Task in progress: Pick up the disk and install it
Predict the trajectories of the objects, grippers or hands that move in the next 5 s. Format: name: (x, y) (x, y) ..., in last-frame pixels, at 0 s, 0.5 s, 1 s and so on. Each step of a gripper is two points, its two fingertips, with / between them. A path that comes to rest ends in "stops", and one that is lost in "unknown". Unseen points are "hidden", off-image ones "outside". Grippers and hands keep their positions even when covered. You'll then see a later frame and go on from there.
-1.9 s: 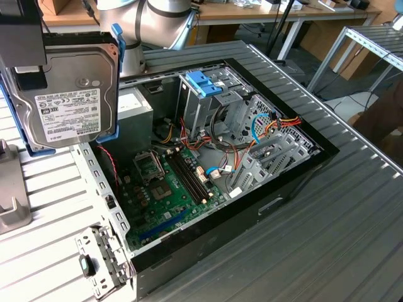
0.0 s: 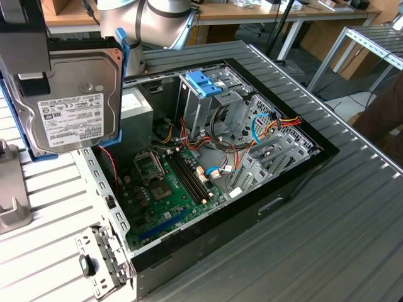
hard disk in blue caddy: (67, 98) (68, 99) (69, 100) (71, 101) (71, 102) (72, 104) (74, 106) (77, 106) (81, 106) (84, 107) (88, 107)
gripper: (41, 77)/(48, 96) (42, 78)/(49, 98) (43, 80)/(50, 99) (44, 81)/(51, 100) (45, 81)/(52, 101) (46, 83)/(53, 103) (48, 86)/(55, 106) (51, 87)/(59, 107) (57, 87)/(64, 107) (61, 87)/(68, 107) (65, 88)/(73, 108)

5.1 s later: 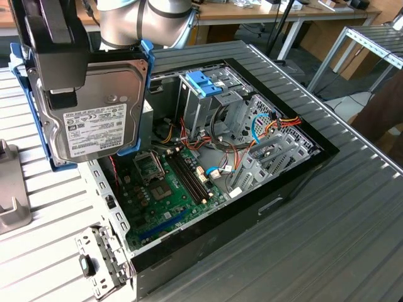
hard disk in blue caddy: (89, 107) (93, 107) (97, 107) (101, 108) (105, 108) (109, 108) (113, 109) (117, 110) (120, 110) (122, 111) (124, 112)
gripper: (66, 88)/(74, 108) (70, 88)/(79, 108) (74, 89)/(82, 109) (78, 89)/(87, 109) (82, 89)/(91, 109) (86, 90)/(95, 110) (89, 90)/(98, 110) (92, 91)/(101, 110) (97, 92)/(106, 112) (99, 93)/(108, 113) (101, 94)/(111, 114)

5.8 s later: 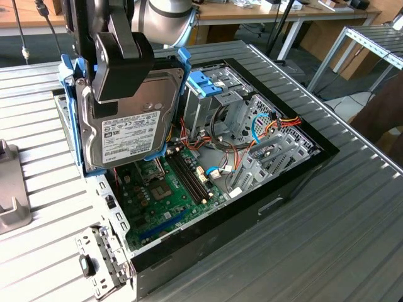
hard disk in blue caddy: (128, 113) (130, 114) (132, 115) (135, 117) (137, 119) (140, 121) (143, 121) (146, 122) (150, 123) (159, 125) (167, 126)
gripper: (105, 95)/(115, 115) (107, 96)/(117, 116) (109, 97)/(119, 117) (111, 99)/(121, 119) (114, 101)/(124, 122) (116, 103)/(127, 124) (120, 104)/(130, 124) (123, 104)/(134, 125) (126, 104)/(137, 125) (138, 105)/(150, 126) (146, 107)/(157, 127)

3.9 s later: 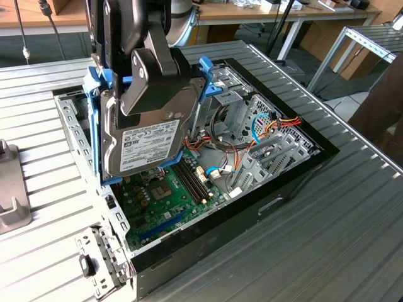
hard disk in blue caddy: (149, 123) (157, 124) (166, 126) (170, 127) (174, 128) (176, 129) (179, 130) (183, 131) (186, 132) (189, 133) (192, 134)
gripper: (125, 104)/(136, 125) (133, 105)/(144, 125) (145, 107)/(157, 127) (148, 108)/(160, 128) (151, 109)/(163, 129) (154, 110)/(166, 130) (157, 111)/(169, 131) (160, 112)/(172, 132) (162, 113)/(175, 133) (165, 114)/(177, 134) (169, 115)/(181, 136)

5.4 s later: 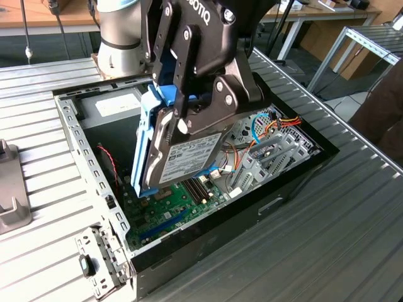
hard disk in blue caddy: (196, 136) (202, 135) (208, 133) (215, 131) (221, 128) (228, 126) (233, 124) (238, 123) (242, 122) (246, 121) (250, 119)
gripper: (172, 117)/(185, 138) (178, 117)/(191, 138) (185, 115)/(198, 136) (193, 113)/(206, 133) (201, 111)/(214, 130) (210, 109)/(223, 128) (216, 107)/(229, 126) (221, 106)/(234, 124) (226, 104)/(239, 122) (231, 103)/(244, 121) (237, 101)/(251, 119)

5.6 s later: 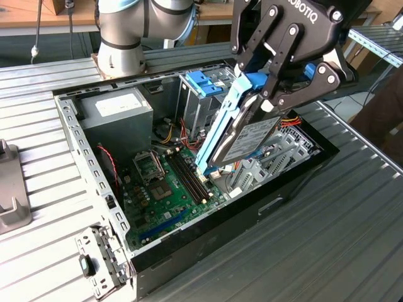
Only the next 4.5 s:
hard disk in blue caddy: (254, 118) (258, 117) (260, 116) (262, 114) (263, 112) (265, 113) (268, 116) (275, 115) (283, 114) (288, 113)
gripper: (242, 100)/(255, 117) (246, 99)/(260, 116) (250, 98)/(263, 115) (251, 97)/(264, 113) (253, 96)/(266, 113) (255, 98)/(268, 115) (260, 101)/(273, 117) (268, 101)/(280, 116) (280, 99)/(292, 113) (287, 97)/(299, 111)

